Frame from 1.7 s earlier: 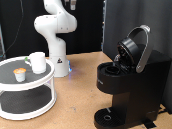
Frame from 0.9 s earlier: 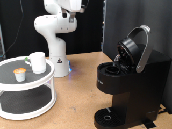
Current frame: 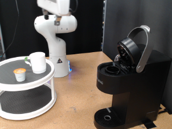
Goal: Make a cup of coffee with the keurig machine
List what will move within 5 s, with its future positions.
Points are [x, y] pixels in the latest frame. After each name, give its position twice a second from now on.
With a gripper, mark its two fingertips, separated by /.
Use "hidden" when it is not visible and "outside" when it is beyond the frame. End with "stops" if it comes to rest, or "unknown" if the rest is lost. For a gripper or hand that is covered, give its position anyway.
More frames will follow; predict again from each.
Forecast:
gripper: [65, 23]/[57, 19] [50, 26]/[41, 21] [37, 28]/[28, 23] [27, 30]/[20, 25] [18, 35]/[13, 29] [15, 38]/[14, 32] [16, 44]/[14, 38] [18, 49]/[15, 42] [23, 59]/[19, 52] [22, 65]/[18, 59] [20, 71]/[16, 64]

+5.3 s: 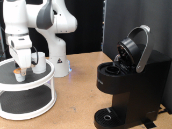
white coffee pod with orange lid: [20, 75] [20, 75] [20, 75] [21, 68] [23, 62] [24, 57] [44, 52] [56, 48] [70, 41] [83, 36] [92, 39]
gripper: [21, 73]/[16, 66] [24, 75]/[19, 68] [25, 75]/[20, 69] [24, 74]/[21, 70] [25, 72]/[22, 68] [27, 59]/[24, 56] [31, 55]/[29, 53] [51, 48]/[50, 46] [59, 43]/[59, 42] [76, 33]/[76, 33] [88, 32]/[85, 31]

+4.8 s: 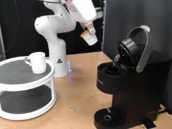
white coffee pod with orange lid: [89, 38] [96, 41] [100, 43] [105, 46] [108, 50] [107, 55] [110, 59] [111, 62] [111, 64] [111, 66] [111, 67]
gripper: [83, 31]/[81, 30] [95, 36]/[91, 34] [102, 39]/[96, 38] [104, 40]/[98, 39] [112, 44]/[105, 42] [112, 49]/[105, 47] [112, 53]/[106, 51] [115, 58]/[108, 56] [115, 61]/[109, 58] [115, 64]/[109, 62] [116, 65]/[109, 63]

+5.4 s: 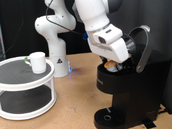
keurig lid with silver handle: [134, 50] [134, 50] [134, 50] [134, 50] [134, 50] [134, 50] [135, 50] [135, 49] [135, 49] [137, 48] [137, 48]
gripper: [117, 68]/[107, 64] [118, 69]/[106, 63] [119, 65]/[107, 60] [115, 62]/[102, 57] [112, 59]/[99, 54] [111, 64]/[98, 58] [112, 64]/[100, 58] [114, 62]/[101, 57] [114, 61]/[102, 57] [115, 61]/[102, 56] [117, 59]/[104, 55]

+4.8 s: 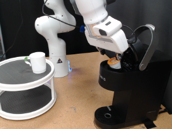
white coffee pod with orange lid: [114, 64] [114, 68] [113, 69] stops
keurig lid with silver handle: [138, 48] [137, 49] [135, 49] stops
gripper: [116, 60]/[103, 56] [117, 59]/[104, 55] [114, 60]/[101, 55] [112, 62]/[100, 57] [111, 52]/[99, 49] [108, 44]/[96, 41] [111, 32]/[100, 29] [108, 21]/[99, 20] [115, 19]/[107, 17] [133, 18]/[122, 15] [144, 24]/[131, 21]

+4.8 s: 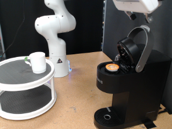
keurig lid with silver handle: [134, 49] [134, 49] [134, 49] [134, 49] [131, 50] [127, 52] [123, 54] [121, 58] [119, 62] [119, 64] [119, 64]
gripper: [139, 23]/[127, 20] [150, 22]/[136, 19] [149, 22]/[145, 21] [149, 27]/[149, 27] [149, 28]/[149, 28] [139, 27]/[139, 27] [125, 30]/[125, 30] [116, 35]/[116, 35] [107, 43]/[107, 43] [99, 55]/[99, 55] [96, 60]/[96, 60]

